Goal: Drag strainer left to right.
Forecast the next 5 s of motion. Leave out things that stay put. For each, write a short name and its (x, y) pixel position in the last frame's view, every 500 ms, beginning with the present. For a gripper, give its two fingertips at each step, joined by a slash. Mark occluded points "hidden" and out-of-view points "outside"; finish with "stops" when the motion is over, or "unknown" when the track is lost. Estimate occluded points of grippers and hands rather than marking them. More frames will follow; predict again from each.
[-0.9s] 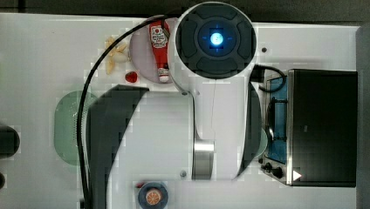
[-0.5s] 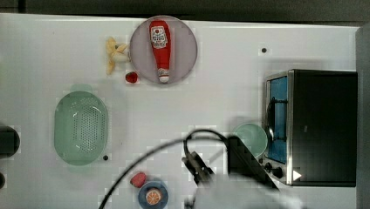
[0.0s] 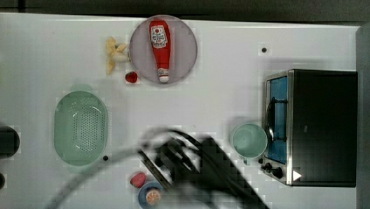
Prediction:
green oval strainer: (81, 126) (81, 126) (81, 126) (81, 126) (81, 126) (82, 126) (98, 126) (114, 126) (129, 126) (156, 125) (184, 123)
gripper: (208, 189)/(177, 149) (103, 152)/(82, 125) (75, 152)/(66, 125) (80, 139)/(77, 114) (99, 143)/(99, 120) (99, 136)/(98, 112) (112, 132)/(113, 109) (127, 132)/(130, 110) (149, 137)/(151, 114) (172, 135)/(174, 113) (199, 132)/(200, 109)

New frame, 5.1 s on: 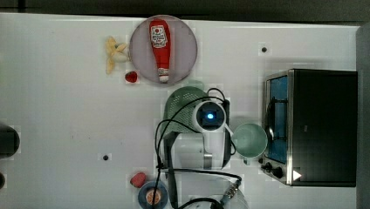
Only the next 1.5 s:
green oval strainer: (190, 122) (202, 125) stops
gripper: (204, 133)/(206, 110) (214, 136)/(216, 113) (210, 138)/(207, 113) (206, 129)/(195, 99)

